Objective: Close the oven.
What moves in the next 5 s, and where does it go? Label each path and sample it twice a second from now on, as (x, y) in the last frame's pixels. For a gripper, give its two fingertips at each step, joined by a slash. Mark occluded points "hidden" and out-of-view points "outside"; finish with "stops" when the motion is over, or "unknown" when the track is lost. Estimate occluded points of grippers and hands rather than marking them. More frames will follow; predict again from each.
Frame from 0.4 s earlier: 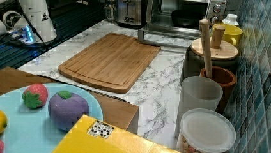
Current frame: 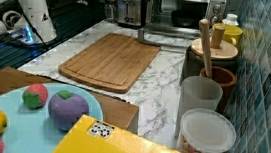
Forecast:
glass toaster oven door: (171, 36) (171, 36) (171, 36) (171, 36) (171, 36) (171, 36) (171, 36) (171, 36) (171, 35) (171, 34) (173, 28)
robot gripper: outside outside (164, 18)/(161, 16) (166, 28)/(162, 26) (167, 40)/(162, 37) (165, 45)/(161, 42) (165, 43)/(162, 41) (166, 41)/(163, 40) (166, 40)/(163, 39) (166, 39)/(163, 37) outside

